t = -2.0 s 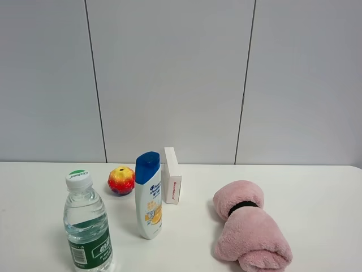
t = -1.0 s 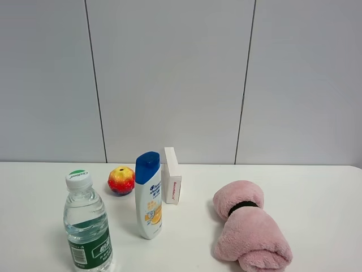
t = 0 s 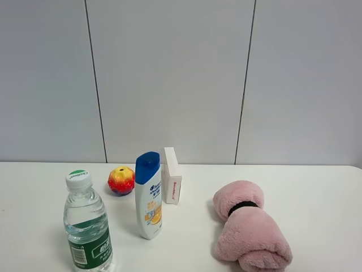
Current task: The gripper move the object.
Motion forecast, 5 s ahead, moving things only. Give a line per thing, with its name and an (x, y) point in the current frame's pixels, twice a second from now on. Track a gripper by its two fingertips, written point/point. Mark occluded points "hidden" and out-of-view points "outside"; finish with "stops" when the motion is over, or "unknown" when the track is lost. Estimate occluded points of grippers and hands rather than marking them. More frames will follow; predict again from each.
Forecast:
black robot gripper: outside outside outside (211, 61)/(209, 59) (195, 107)/(193, 102) (196, 126)/(192, 111) (195, 149)/(183, 128) (195, 176)/(175, 149) (173, 182)/(156, 152) (162, 186)/(148, 154) (159, 197)/(144, 166)

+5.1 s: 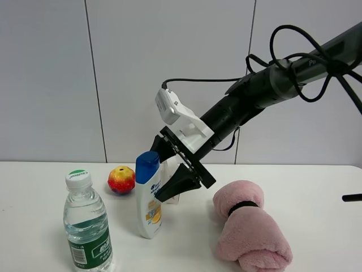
white shampoo bottle with blue cap: (149, 195) (149, 195) (149, 195) (149, 195) (149, 195) (149, 195) (146, 186) (149, 125) (184, 57) (222, 43) (276, 38)
black robot gripper: (158, 198)/(144, 168) (152, 210)/(138, 179) (149, 209)/(136, 180) (146, 210)/(136, 182) (145, 211)/(136, 188) (143, 208)/(140, 198) (138, 195)/(137, 187) (137, 129)/(138, 123) (170, 62)/(172, 59) (207, 47)/(211, 46) (258, 40)/(265, 40)

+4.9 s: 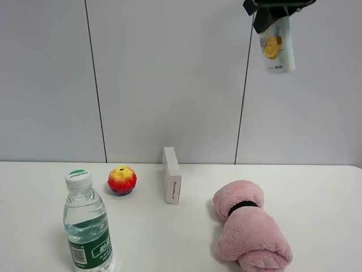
white shampoo bottle with blue cap: (275, 27) (280, 96) (250, 123) (246, 145) (240, 150) (236, 153) (234, 154) stops
black robot gripper: (256, 29)/(264, 30) (264, 95)/(272, 95) (233, 126)/(240, 122) (228, 148)/(235, 142) (223, 152)/(230, 146) (219, 152)/(227, 147) (219, 136)/(228, 135) (219, 121)/(230, 123) outside outside outside

